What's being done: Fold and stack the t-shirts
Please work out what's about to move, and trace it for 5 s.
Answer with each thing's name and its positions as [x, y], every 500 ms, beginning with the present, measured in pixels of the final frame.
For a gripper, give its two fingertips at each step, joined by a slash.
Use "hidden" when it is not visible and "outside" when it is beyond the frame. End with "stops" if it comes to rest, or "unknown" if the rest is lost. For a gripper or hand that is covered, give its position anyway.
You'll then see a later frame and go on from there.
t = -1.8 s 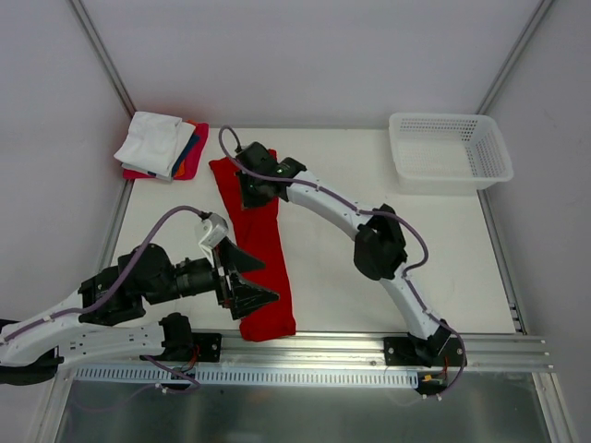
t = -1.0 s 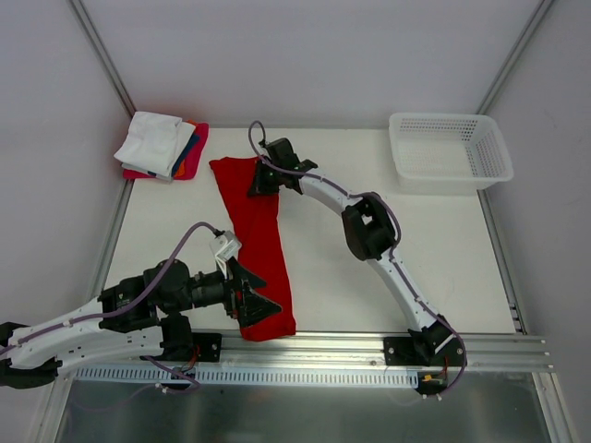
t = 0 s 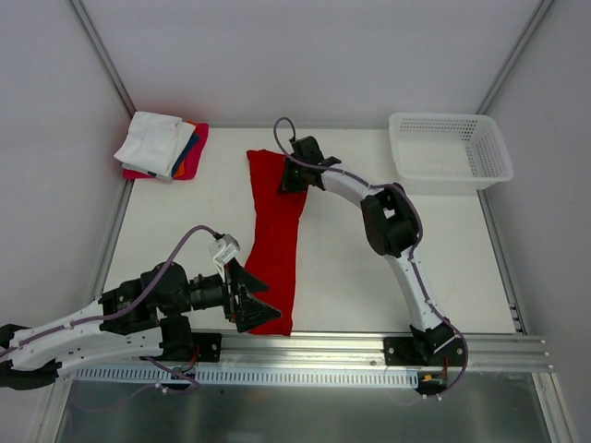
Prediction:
red t-shirt: [275, 240] [286, 230] [281, 225] stops
robot's left gripper: [269, 287]/[281, 311] [269, 288]/[281, 312] [271, 288]/[285, 312] [266, 282]/[279, 309] [210, 272]/[244, 276] [205, 298]/[240, 296] [217, 305]/[249, 300] [220, 305]/[252, 299] [235, 298]/[262, 292] [244, 296]/[268, 291] [241, 299]/[269, 294]
robot's right gripper: [280, 191]/[280, 191] [298, 184]/[298, 184] [281, 178]/[281, 178] [279, 178]/[304, 182] [326, 264]/[355, 266] [320, 290]/[348, 292] [281, 296]/[311, 295] [278, 296]/[307, 295] [276, 294]/[301, 293] stops

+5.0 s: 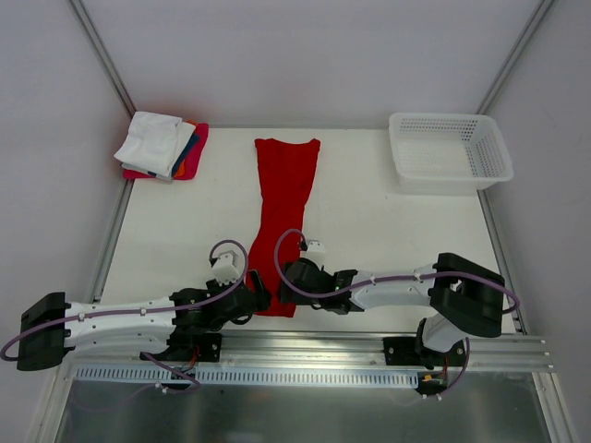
red t-shirt: [281, 226] [281, 226] [281, 226] [282, 226] [283, 225] [284, 223] [284, 228] [285, 233] [286, 224] [286, 214] [286, 210]
robot's left gripper: [241, 299]/[269, 294] [244, 300]/[264, 295] [252, 298]/[252, 298] [254, 296]/[254, 296] [263, 288]/[263, 288] [267, 281]/[268, 281] [265, 289]/[266, 289] [264, 294]/[265, 293] [262, 274]/[263, 274] [264, 258]/[264, 258] [268, 248]/[269, 248]
robot's right gripper: [278, 293]/[297, 293] [287, 294]/[293, 294] [286, 294]/[287, 294] [288, 295]/[289, 295] [296, 293]/[297, 293] [297, 285]/[297, 285] [302, 293]/[302, 293] [303, 301]/[304, 301] [306, 275]/[307, 275] [305, 260]/[305, 260] [309, 249]/[309, 249]

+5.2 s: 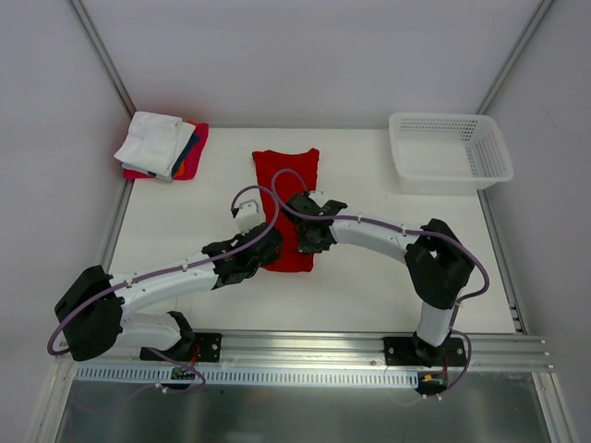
red t-shirt: [286, 209] [287, 206] [289, 201] stops
robot's left gripper: [271, 247]/[272, 247] [272, 243]/[273, 243] [267, 230]/[267, 230] [251, 230]/[280, 222] [254, 225]/[284, 218] [256, 212]/[283, 218] [244, 235]/[271, 244] [238, 239]/[266, 248] [235, 239]/[263, 248] [237, 243]/[264, 252] [240, 247]/[266, 256]
robot's right gripper: [309, 250]/[310, 250] [308, 239]/[308, 239] [303, 226]/[304, 226] [309, 218]/[326, 218] [309, 223]/[339, 223] [302, 224]/[335, 221] [288, 243]/[288, 243] [284, 245]/[284, 245] [288, 249]/[288, 249] [285, 241]/[285, 241] [289, 230]/[289, 230]

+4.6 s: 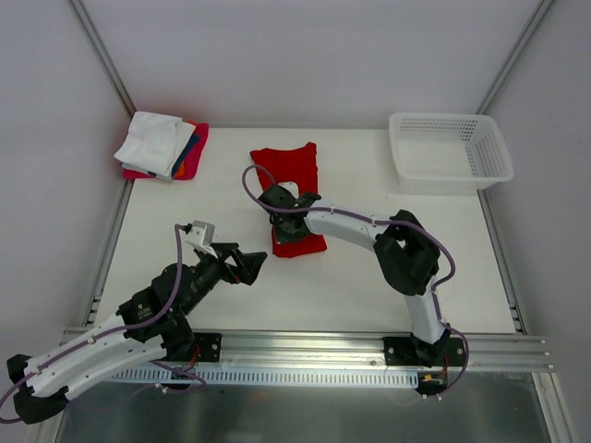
robot's left gripper: [237, 243]/[265, 252] [240, 248]/[267, 257] [244, 256]/[270, 265] [244, 261]/[270, 269] [252, 258]/[279, 265] [278, 233]/[296, 233] [288, 239]/[303, 235] [270, 224]/[292, 224] [263, 235]/[286, 233] [261, 258]/[283, 249] [268, 254]/[288, 242]
robot's right gripper: [286, 240]/[286, 240] [289, 227]/[289, 227] [284, 205]/[284, 205] [278, 172]/[307, 167] [338, 229]/[371, 231] [327, 233]/[356, 237] [323, 238]/[348, 244] [305, 238]/[328, 245] [306, 240]/[323, 244] [315, 245]/[315, 245] [314, 246]/[315, 246]

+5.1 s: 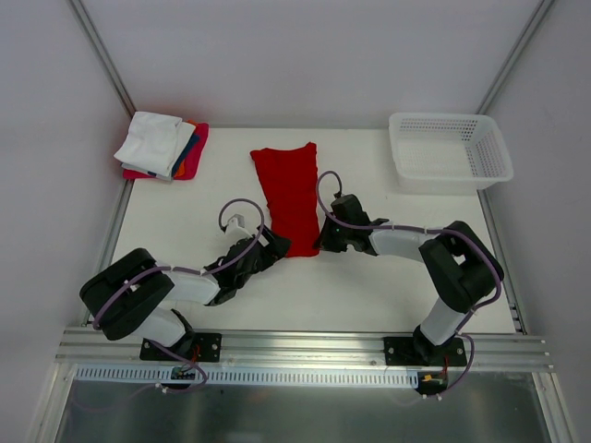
red t-shirt: [290, 197] [290, 197] [293, 209] [298, 226] [297, 232] [294, 232] [291, 232] [294, 230] [298, 228] [301, 221] [304, 212]
robot's left gripper: [271, 252]/[289, 241] [279, 249]/[279, 249] [283, 257]/[283, 257] [287, 274]/[288, 274] [292, 264]/[292, 264] [284, 248]/[285, 248] [269, 221]/[270, 221] [284, 207]/[285, 207] [290, 206]/[291, 206] [290, 189]/[291, 188] [282, 189]/[305, 184]
robot's right gripper: [314, 246]/[315, 246] [314, 246]/[315, 246] [317, 257]/[318, 258] [324, 273]/[325, 274] [329, 261]/[330, 261] [320, 240]/[320, 240] [313, 217]/[314, 217] [326, 207]/[327, 207] [323, 207]/[324, 207] [328, 184]/[328, 185] [318, 188]/[346, 193]

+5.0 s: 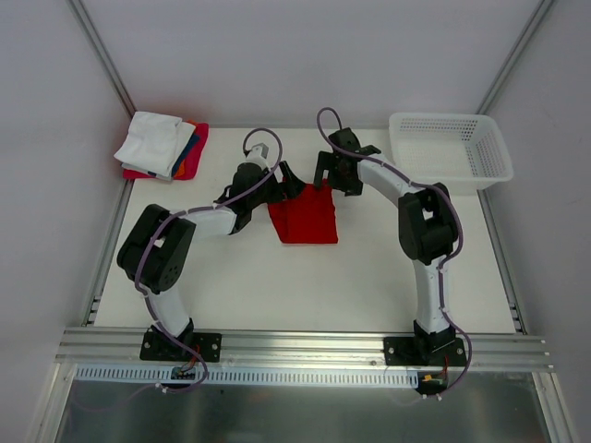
red t-shirt: [304, 212] [303, 212] [303, 212] [303, 212] [303, 212] [303, 210] [303, 209] [303, 209] [303, 209] [307, 210] [319, 210]
robot's left gripper: [282, 189]/[305, 184] [272, 170]/[296, 169] [260, 203]/[282, 209] [264, 239]/[283, 246] [258, 243]/[278, 249] [260, 247]/[281, 253] [262, 250]/[283, 256] [234, 226]/[264, 226] [257, 214]/[264, 197] [270, 210]/[274, 194] [300, 215]/[312, 210]
robot's right gripper: [318, 188]/[346, 193] [328, 182]/[358, 186] [342, 184]/[342, 184] [313, 185]/[313, 185] [301, 190]/[301, 190] [294, 180]/[294, 180] [284, 171]/[309, 175] [328, 145]/[361, 148] [407, 216]/[442, 222] [426, 236]/[461, 245] [421, 242]/[455, 251]

